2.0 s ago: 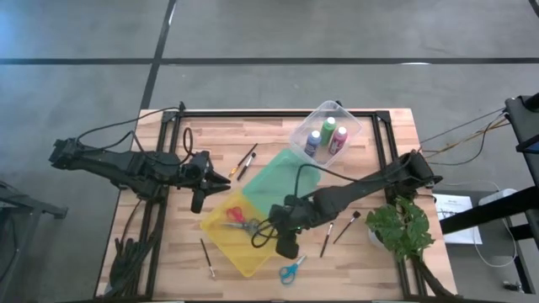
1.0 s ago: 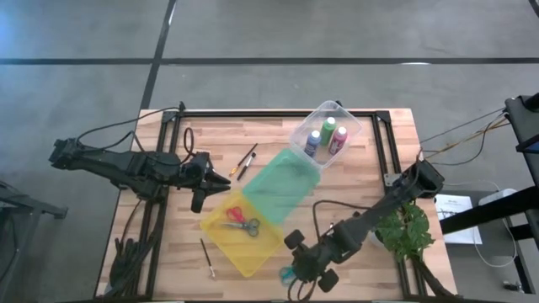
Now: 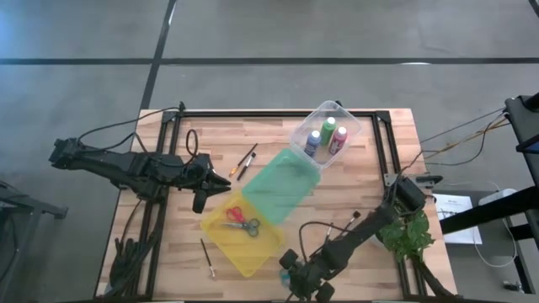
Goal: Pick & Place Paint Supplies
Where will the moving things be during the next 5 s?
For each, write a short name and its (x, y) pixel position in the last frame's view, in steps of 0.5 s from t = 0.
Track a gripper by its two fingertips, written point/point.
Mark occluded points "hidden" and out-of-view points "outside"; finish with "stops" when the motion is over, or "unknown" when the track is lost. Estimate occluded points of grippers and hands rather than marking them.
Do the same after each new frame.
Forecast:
blue-handled scissors: (291, 271) (290, 271) (291, 271) (293, 271) (296, 272) (291, 270) (270, 259) (253, 243) (244, 234) (242, 238) (241, 241)
robot's left gripper: (231, 184)/(231, 190) (231, 185)/(231, 190) (231, 185)/(231, 190) (231, 185)/(231, 190) (231, 185)/(231, 190) (231, 185)/(231, 189) (231, 185)/(231, 189) (231, 185)/(231, 190) (230, 185)/(230, 190) (229, 186)/(229, 191) (210, 204)/(210, 209)
robot's right gripper: (298, 289)/(292, 283) (299, 289)/(293, 282) (295, 285)/(289, 279) (300, 282)/(295, 277) (299, 280)/(299, 280) (297, 285)/(297, 284) (276, 268)/(276, 268) (244, 250)/(244, 250) (242, 243)/(242, 243) (240, 239)/(239, 230) (251, 233)/(251, 224)

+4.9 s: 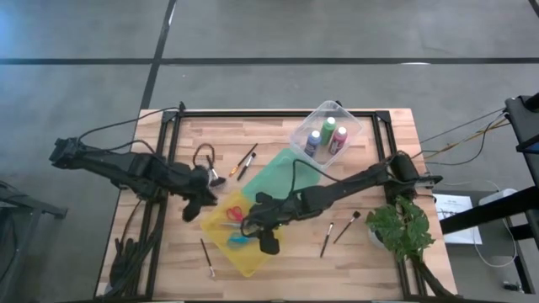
black fan brush: (213, 172) (213, 172) (213, 172) (213, 172) (214, 172) (215, 171) (220, 170) (236, 170) (274, 172) (275, 178) (277, 182)
robot's left gripper: (218, 200)/(217, 205) (214, 182)/(214, 188) (211, 166)/(208, 170) (209, 162)/(206, 165) (211, 164)/(208, 167) (209, 168)/(208, 169) (205, 172)/(204, 174) (228, 173)/(228, 175) (268, 178)/(269, 180) (268, 186)/(269, 188) (268, 185)/(269, 188)
robot's right gripper: (247, 235)/(247, 225) (264, 218)/(266, 208) (283, 195)/(286, 186) (297, 178)/(301, 170) stops

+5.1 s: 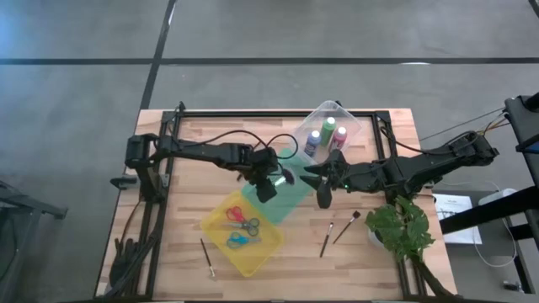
thick black flat brush: (246, 167) (246, 167) (246, 167) (246, 167) (246, 167) (246, 167) (247, 163) (253, 154) (264, 162) (273, 172) (276, 181)
robot's left gripper: (267, 184)/(270, 189) (261, 166)/(264, 171) (243, 160)/(246, 162) (239, 167)/(243, 170) (241, 170)/(246, 174) (240, 170)/(244, 172) (242, 167)/(244, 168) (253, 155)/(254, 156) (260, 164)/(262, 165) (263, 178)/(264, 180) (273, 186)/(274, 187)
robot's right gripper: (301, 176)/(304, 169) (301, 176)/(304, 169) (301, 176)/(304, 169) (301, 176)/(304, 168) (301, 176)/(304, 169) (301, 176)/(305, 169) (301, 176)/(304, 169) (301, 179)/(304, 170) (302, 185)/(304, 176) (310, 172)/(313, 164) (316, 166)/(319, 157)

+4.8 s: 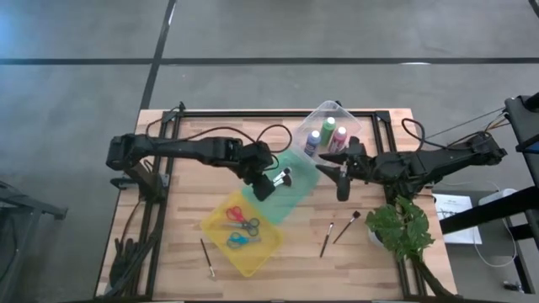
thick black flat brush: (277, 178) (273, 184) (276, 186) (278, 184) (283, 179) (295, 176) stops
robot's left gripper: (267, 185)/(268, 186) (273, 189)/(275, 192) (274, 185)/(277, 188) (278, 177)/(283, 182) (278, 157)/(285, 164) (236, 143)/(245, 149) (233, 151)/(238, 155) (233, 156)/(238, 160) (236, 162)/(241, 165) (242, 157)/(247, 161) (240, 161)/(245, 165)
robot's right gripper: (316, 166)/(319, 157) (316, 166)/(319, 157) (316, 166)/(319, 157) (316, 166)/(319, 157) (316, 166)/(319, 157) (316, 164)/(320, 155) (316, 161)/(320, 153) (316, 156)/(320, 150) stops

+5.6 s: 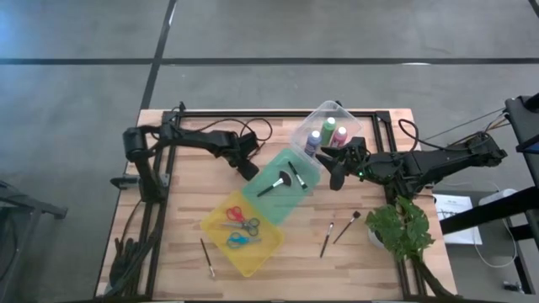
orange-tipped paintbrush: (250, 158) (251, 158) (254, 156) (260, 156) (266, 165) (271, 174) stops
robot's left gripper: (241, 167)/(245, 171) (241, 169)/(241, 170) (243, 163)/(243, 163) (250, 163)/(250, 163) (259, 178)/(259, 178) (265, 184)/(265, 184) (265, 181)/(267, 183) (265, 196)/(265, 201) (230, 238)/(226, 243) (212, 263)/(208, 268) (214, 276)/(209, 280)

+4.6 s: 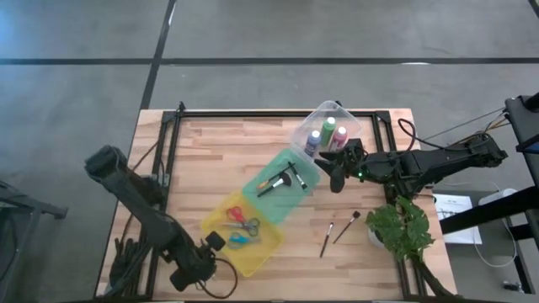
robot's left gripper: (213, 265)/(208, 271) (214, 275)/(210, 280) (215, 276)/(210, 280) (215, 274)/(211, 278) (215, 273)/(210, 278) (211, 273)/(207, 277) (212, 277)/(207, 281) (213, 276)/(209, 280) (210, 277)/(208, 280) (208, 279)/(208, 279) (208, 284)/(208, 284)

